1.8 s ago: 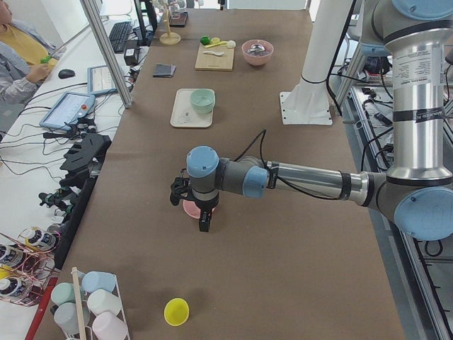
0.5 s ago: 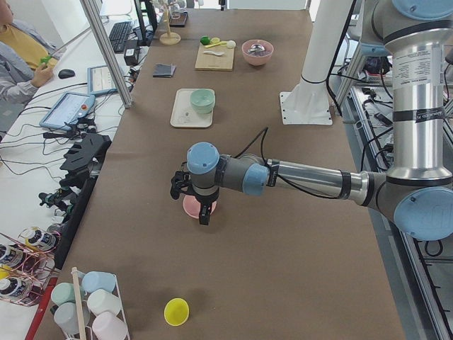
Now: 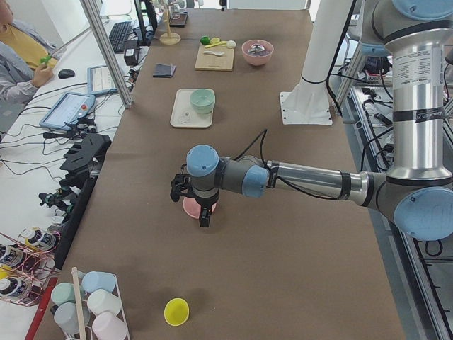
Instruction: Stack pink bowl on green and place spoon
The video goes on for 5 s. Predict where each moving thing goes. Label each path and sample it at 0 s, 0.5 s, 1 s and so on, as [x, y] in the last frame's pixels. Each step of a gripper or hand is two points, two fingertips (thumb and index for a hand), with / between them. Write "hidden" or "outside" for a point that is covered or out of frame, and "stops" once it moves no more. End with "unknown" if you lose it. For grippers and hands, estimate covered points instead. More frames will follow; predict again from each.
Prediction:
small pink bowl: [200, 205] [200, 205] [200, 205] [200, 205] [200, 205] [200, 205] [200, 205] [193, 191] [188, 151] [189, 107] [198, 94]
robot's left gripper: [207, 223]/[211, 200] [208, 228]/[212, 205] [208, 228]/[212, 205] [205, 228]/[209, 205] [199, 227]/[204, 205] [194, 223]/[199, 205] [195, 225]/[199, 209] [193, 212]/[194, 210] [180, 159]/[180, 158] [192, 112]/[192, 111] [203, 99]/[203, 98]
robot's right gripper: [222, 11]/[220, 6] [221, 12]/[219, 6] [221, 11]/[218, 6] [220, 12]/[218, 6] [220, 19]/[218, 13] [218, 29]/[216, 23] [215, 32]/[213, 26] [214, 32]/[212, 26] [213, 36]/[211, 31] [215, 46]/[215, 40] [215, 50]/[216, 44]

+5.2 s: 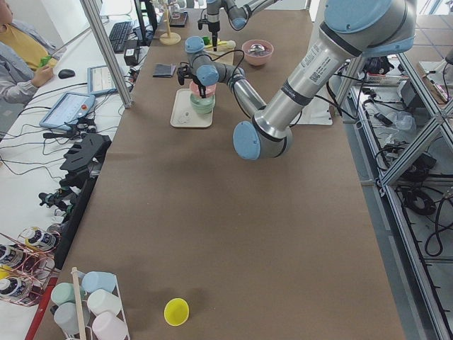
white spoon: [214, 53] [214, 53] [214, 53] [214, 53] [209, 51] [204, 63] [199, 77] [196, 89] [197, 94] stops
robot's left gripper: [204, 98]/[204, 97] [203, 99]/[203, 98] [201, 103]/[201, 92] [200, 103]/[200, 90] [196, 107]/[196, 94] [188, 142]/[192, 127] [187, 171]/[193, 155] [187, 174]/[193, 158] [187, 175]/[193, 158] [182, 185]/[189, 167] [185, 213]/[192, 194]
robot's right gripper: [215, 51]/[215, 45] [214, 52]/[214, 46] [211, 55]/[212, 49] [210, 56]/[211, 53] [206, 53]/[206, 52] [192, 59]/[193, 59] [189, 82]/[190, 82] [192, 88]/[192, 88] [193, 83]/[198, 80] [189, 49]/[195, 45] [199, 26]/[200, 20]

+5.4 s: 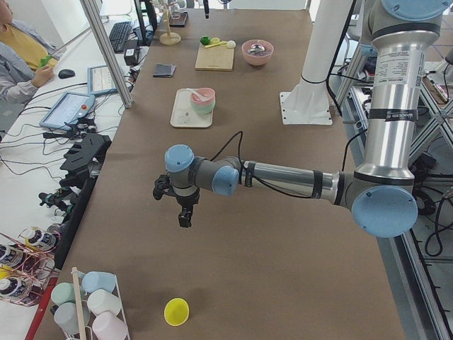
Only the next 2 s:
person's hand: [48, 65]/[53, 67] [48, 65]/[53, 67] [46, 64]/[52, 67] [39, 64]/[51, 66] [37, 64]/[50, 65]

